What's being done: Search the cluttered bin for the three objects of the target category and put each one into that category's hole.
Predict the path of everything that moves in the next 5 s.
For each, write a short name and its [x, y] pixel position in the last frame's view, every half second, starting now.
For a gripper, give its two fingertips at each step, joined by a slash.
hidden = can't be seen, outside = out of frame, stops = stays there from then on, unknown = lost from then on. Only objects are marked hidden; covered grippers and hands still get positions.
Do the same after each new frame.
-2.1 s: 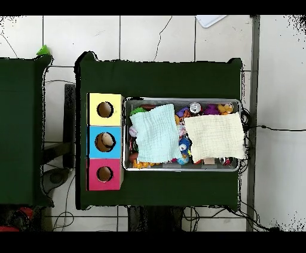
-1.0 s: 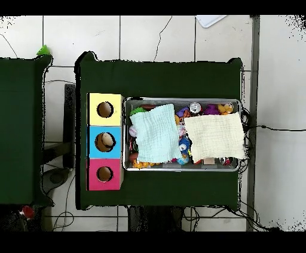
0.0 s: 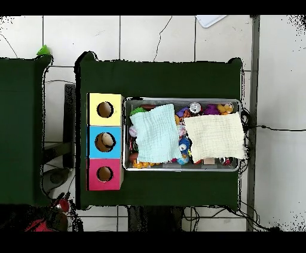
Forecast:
gripper: [62, 197]/[69, 192] [77, 198]/[84, 193] [89, 193]/[97, 188] [96, 181]/[105, 177] [105, 174]/[114, 170] [113, 174]/[121, 169] [114, 174]/[122, 168] [114, 173]/[122, 168] [115, 173]/[123, 168] [126, 165]/[135, 160] [134, 162]/[143, 157]

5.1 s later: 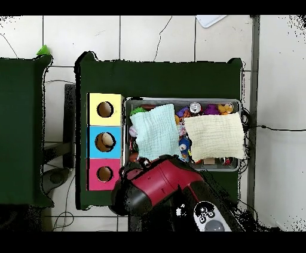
gripper: [133, 162]/[142, 157] [128, 160]/[136, 154] [127, 160]/[135, 153] [134, 151]/[141, 145] [138, 144]/[146, 139] [142, 139]/[149, 134] [147, 134]/[154, 128] [149, 130]/[155, 124] [152, 133]/[159, 127] [153, 135]/[159, 129] [154, 133]/[154, 133]

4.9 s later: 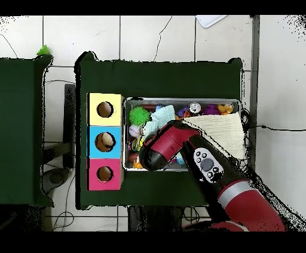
light blue cloth: [160, 133] [160, 133] [162, 134] [165, 135] [170, 136] [174, 138] [179, 142] [172, 151] [157, 163] [148, 172] [151, 172]
gripper: [155, 133]/[156, 132] [155, 133]/[155, 133] [163, 136]/[163, 136] [176, 135]/[176, 135] [178, 134]/[178, 134] [182, 135]/[182, 135] [188, 143]/[188, 143] [175, 154]/[175, 154] [151, 172]/[151, 172] [147, 180]/[147, 180] [152, 183]/[152, 183]

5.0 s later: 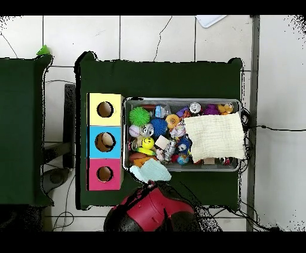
light blue cloth: [151, 172] [146, 176] [138, 181] [132, 182] [133, 180] [134, 177] [134, 174] hidden hidden hidden hidden
gripper: [152, 183]/[152, 183] [147, 187]/[147, 187] [129, 189]/[129, 189] [123, 187]/[123, 187] [128, 180]/[128, 180] [127, 174]/[127, 174] [122, 169]/[122, 169] [120, 158]/[120, 158] [118, 148]/[118, 148] [119, 139]/[119, 139] [124, 131]/[124, 131]

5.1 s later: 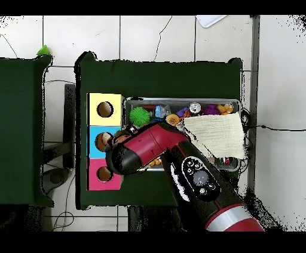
gripper: [124, 129]/[124, 129] [125, 124]/[126, 123] [123, 126]/[130, 119] [134, 123]/[142, 116] [158, 120]/[166, 114] [162, 132]/[168, 125] [149, 149]/[153, 141] [153, 157]/[156, 149] [161, 161]/[165, 154] [163, 163]/[167, 156] [160, 162]/[164, 155]

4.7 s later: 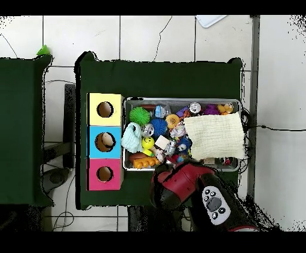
crumpled paper ball: [163, 156] [162, 156] [162, 156] [163, 157] [163, 157] [163, 158] [161, 160] [157, 163] [151, 168] [141, 170] [130, 170]
gripper: [162, 163]/[166, 156] [159, 161]/[163, 154] [160, 161]/[164, 154] [163, 159]/[163, 159] [164, 159]/[164, 159] [163, 161]/[163, 161] [161, 166]/[161, 166] [156, 171]/[156, 171] [149, 176]/[149, 176] [143, 180]/[143, 180] [132, 176]/[132, 176]

